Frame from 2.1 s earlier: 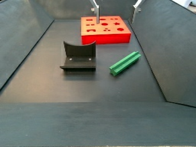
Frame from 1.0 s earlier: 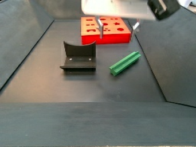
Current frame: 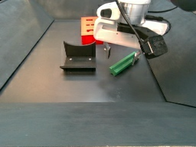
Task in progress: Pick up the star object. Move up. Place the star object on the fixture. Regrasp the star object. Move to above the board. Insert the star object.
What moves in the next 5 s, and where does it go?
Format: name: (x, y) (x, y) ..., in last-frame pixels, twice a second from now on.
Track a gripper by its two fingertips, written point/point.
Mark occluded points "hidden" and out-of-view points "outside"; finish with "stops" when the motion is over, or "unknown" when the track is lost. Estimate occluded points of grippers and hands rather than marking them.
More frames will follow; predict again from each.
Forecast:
green star peg: (125, 63) (125, 63) (126, 62) (126, 61) (127, 60) (129, 54) (131, 44) (134, 30) (135, 21) (127, 22) (115, 21)
gripper: (110, 58)/(131, 63) (114, 61)/(135, 66) (120, 62)/(130, 64) (122, 61)/(131, 63) (123, 61)/(132, 63) (124, 53)/(134, 55) (125, 44)/(136, 47) (128, 30)/(140, 32) (131, 18)/(143, 20) (118, 24)/(129, 24) (108, 26)/(118, 26)

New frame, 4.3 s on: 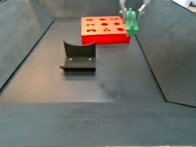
green star peg: (131, 22) (119, 21) (108, 21) (96, 19) (86, 16) (81, 22) (80, 35) (79, 45) (79, 46) stops
gripper: (124, 22)/(135, 23) (112, 25)/(123, 26) (103, 27)/(113, 27) (89, 18)/(101, 19) (80, 14)/(92, 15) (72, 14)/(84, 14) (74, 31)/(85, 31) (74, 47)/(84, 47) (70, 48)/(88, 48) (65, 37)/(88, 37) (62, 21)/(87, 20)

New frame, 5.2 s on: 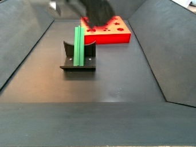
green star peg: (79, 46) (79, 46) (79, 46) (79, 46) (79, 46) (79, 46) (79, 46) (79, 46) (79, 46) (79, 46) (78, 41)
gripper: (60, 11)/(86, 11) outside outside outside outside outside outside (66, 7)/(91, 4) (68, 26)/(91, 24) (70, 39)/(91, 37) (74, 38)/(84, 37)

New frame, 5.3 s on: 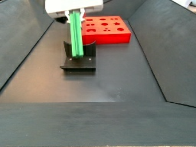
green star peg: (76, 35) (75, 17) (72, 2) hidden hidden hidden hidden hidden hidden hidden (115, 2)
gripper: (72, 30)/(83, 29) (70, 13)/(81, 10) outside outside outside outside outside outside outside outside outside

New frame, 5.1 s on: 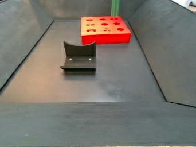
green star peg: (115, 2) (116, 4) (117, 6) (118, 8) (118, 9) stops
gripper: outside outside outside outside outside (116, 0)/(123, 1) stops

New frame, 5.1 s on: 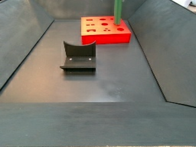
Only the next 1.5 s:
green star peg: (118, 10) (118, 11) (118, 13) (115, 17)
gripper: (116, 0)/(123, 1) (116, 1)/(123, 2) (116, 8)/(122, 9) (113, 11)/(119, 12)

